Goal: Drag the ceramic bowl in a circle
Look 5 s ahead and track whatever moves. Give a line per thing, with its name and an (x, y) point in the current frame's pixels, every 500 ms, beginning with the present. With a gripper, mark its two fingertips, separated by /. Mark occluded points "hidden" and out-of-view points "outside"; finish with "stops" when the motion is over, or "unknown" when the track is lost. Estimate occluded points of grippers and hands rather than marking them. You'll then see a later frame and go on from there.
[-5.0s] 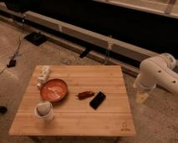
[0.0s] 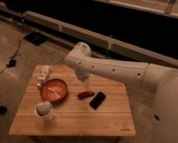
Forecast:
robot's right gripper: (86, 89)/(80, 76) (81, 89)/(75, 76) (76, 89)/(70, 77) (74, 90)/(67, 78) (70, 91)/(64, 79) (69, 90)/(63, 78) (76, 89)/(71, 77) (73, 88)/(68, 76) (77, 87)/(72, 75) (79, 88)/(74, 75) (79, 92)/(71, 76)

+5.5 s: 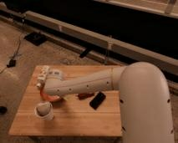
orange ceramic bowl: (54, 90) (57, 91) (60, 92) (63, 92) (66, 93) (69, 94) (72, 95) (76, 96) (75, 96) (64, 106) (58, 109)
white paper cup with napkin: (44, 111) (44, 111) (44, 111) (44, 111) (44, 111) (44, 111) (44, 111) (44, 111) (44, 111) (43, 112) (35, 115)
robot's right gripper: (69, 99)/(57, 85) (69, 100)/(57, 88) (66, 99)/(61, 94) (66, 97)/(65, 96) (74, 98)/(73, 98) (78, 100)/(78, 100) (82, 103)/(81, 102) (83, 105)/(82, 104) (81, 105)/(80, 105) (74, 114)/(73, 113) (69, 117)/(68, 117)

